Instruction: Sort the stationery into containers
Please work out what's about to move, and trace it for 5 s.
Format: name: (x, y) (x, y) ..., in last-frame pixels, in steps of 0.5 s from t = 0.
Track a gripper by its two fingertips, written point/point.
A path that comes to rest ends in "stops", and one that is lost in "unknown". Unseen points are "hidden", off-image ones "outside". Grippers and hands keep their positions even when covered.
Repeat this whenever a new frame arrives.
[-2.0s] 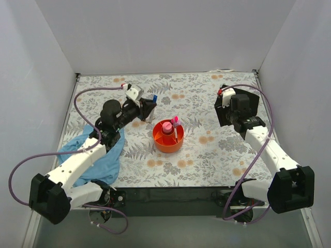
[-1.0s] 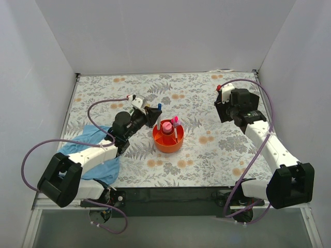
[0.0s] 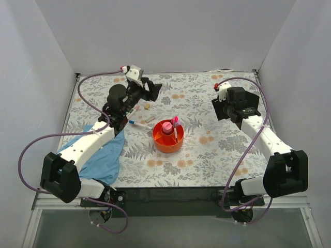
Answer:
blue-capped white marker: (140, 125) (139, 124) (140, 122) (140, 123) (139, 124) (134, 131) stops
robot's left gripper: (148, 79)/(161, 84) (132, 99)/(140, 98) (134, 115)/(140, 114) (142, 122)/(143, 122) (153, 125)/(154, 124) (141, 130)/(144, 129) (133, 124)/(139, 123) (129, 135)/(138, 132) (132, 134)/(136, 133) (130, 129)/(137, 128) (133, 128)/(136, 128)
robot's right gripper: (218, 113)/(228, 109) (206, 118)/(215, 111) (202, 122)/(210, 114) (202, 124)/(209, 117) (203, 123)/(210, 116) (202, 123)/(209, 116) (202, 123)/(209, 116) (202, 126)/(209, 119) stops

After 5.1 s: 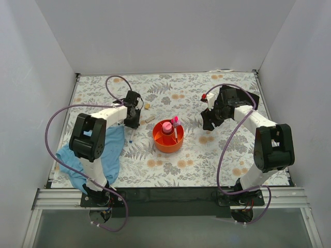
blue-capped white marker: (133, 131) (141, 117) (150, 113) (156, 113) (158, 120) (158, 122) (159, 125) (159, 128) stops
robot's left gripper: (134, 128)/(137, 128) (141, 107)/(144, 108) (153, 112)/(156, 113) (157, 109)/(160, 110) (159, 117)/(161, 118) (159, 117)/(161, 118) (159, 119)/(162, 120) (145, 94)/(156, 96) (134, 103)/(142, 105) (132, 109)/(139, 111) (133, 110)/(137, 111)
robot's right gripper: (203, 128)/(210, 122) (206, 125)/(214, 118) (211, 125)/(219, 118) (214, 131)/(222, 124) (213, 132)/(222, 125) (213, 132)/(222, 125) (213, 132)/(222, 125) (213, 133)/(221, 126) (211, 134)/(219, 127) (210, 136)/(218, 129) (210, 136)/(218, 129)

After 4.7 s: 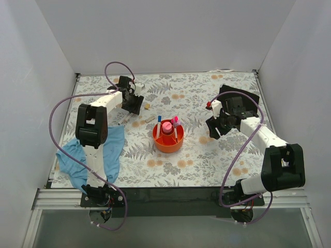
peach-capped white marker: (132, 114) (132, 114) (134, 114) (154, 108) (156, 108) (155, 120) (156, 127) stops
robot's left gripper: (132, 111)/(139, 114) (134, 111)/(136, 112) (136, 112)/(138, 113) (155, 102)/(157, 103) (155, 103)/(158, 104) (154, 116)/(156, 117) (156, 121)/(159, 122) (147, 94)/(159, 98) (117, 98)/(126, 100) (121, 113)/(128, 114) (121, 116)/(127, 117)
robot's right gripper: (210, 136)/(218, 129) (210, 136)/(218, 129) (210, 134)/(218, 127) (212, 133)/(220, 126) (215, 140)/(223, 133) (216, 141)/(224, 134) (215, 143)/(224, 136) (214, 141)/(222, 134) (210, 132)/(218, 125) stops

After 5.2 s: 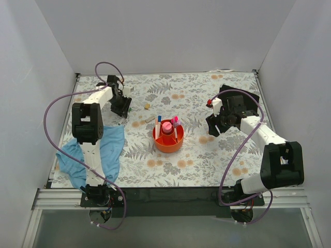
blue-capped white marker: (159, 128) (159, 128) (159, 128) (159, 128) (159, 128) (159, 128) (159, 128) (159, 128) (159, 127) (164, 118) (168, 111)
peach-capped white marker: (156, 129) (156, 129) (156, 129) (156, 129) (156, 129) (156, 129) (156, 129) (156, 129) (157, 128) (162, 119) (166, 112)
green-capped white marker: (125, 116) (131, 106) (153, 97) (161, 105) (160, 110) (159, 119) (160, 128) (161, 128) (162, 127) (166, 119) (170, 111)
round orange organizer: (168, 136) (168, 136) (168, 136) (168, 136) (168, 136) (168, 136) (168, 136) (168, 136) (169, 135) (175, 125) (179, 116)
robot's left gripper: (122, 116)/(127, 118) (129, 112)/(130, 112) (152, 98)/(154, 99) (162, 105)/(163, 106) (160, 111)/(162, 112) (159, 118)/(161, 119) (157, 120)/(162, 122) (145, 119)/(146, 119) (152, 139)/(153, 138) (163, 129)/(164, 129) (154, 127)/(158, 126)
robot's right gripper: (209, 133)/(217, 126) (210, 136)/(218, 129) (211, 134)/(219, 127) (213, 138)/(221, 131) (213, 139)/(221, 131) (212, 139)/(220, 133) (210, 138)/(218, 131) (191, 142)/(191, 142) (183, 145)/(183, 145) (180, 139)/(180, 139) (183, 132)/(183, 132)

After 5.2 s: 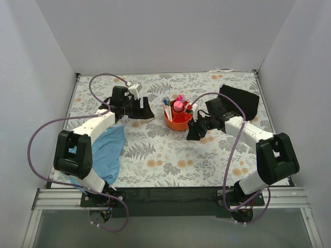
long beige eraser: (150, 119) hidden hidden (151, 99) (169, 107) (178, 113) (182, 117) hidden hidden hidden hidden
robot's left gripper: (144, 116)/(154, 116) (146, 115)/(153, 118) (151, 118)/(154, 120) (147, 105)/(149, 107) (171, 111)/(172, 113) (179, 110)/(181, 112) (182, 114)/(184, 116) (181, 113)/(185, 118) (161, 74)/(175, 85) (142, 95)/(152, 99) (140, 101)/(150, 105)
robot's right gripper: (186, 139)/(189, 134) (192, 140)/(200, 130) (193, 139)/(202, 129) (201, 135)/(211, 126) (205, 138)/(216, 128) (209, 140)/(220, 132) stops

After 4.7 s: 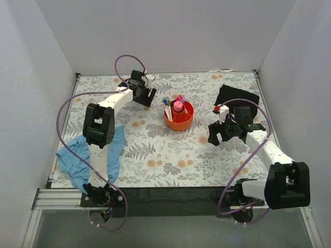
small yellow eraser: (147, 106) (147, 106) (147, 106) hidden (174, 105) (181, 107) (185, 112) (184, 113) hidden (181, 118) (181, 118)
robot's left gripper: (140, 100)/(150, 105) (142, 103)/(150, 107) (146, 106)/(148, 106) (147, 90)/(150, 91) (173, 105)/(175, 106) (181, 107)/(183, 109) (184, 114)/(185, 115) (182, 115)/(184, 117) (180, 114)/(186, 120) (171, 100)/(180, 109) (121, 103)/(140, 105)
robot's right gripper: (208, 140)/(220, 132) (209, 140)/(220, 132) (208, 140)/(220, 132) (208, 138)/(220, 130) (209, 137)/(221, 128) (211, 138)/(223, 130) (211, 138)/(223, 130) (211, 139)/(222, 131) (210, 139)/(222, 131) (223, 132)/(240, 128) (229, 119)/(248, 117)

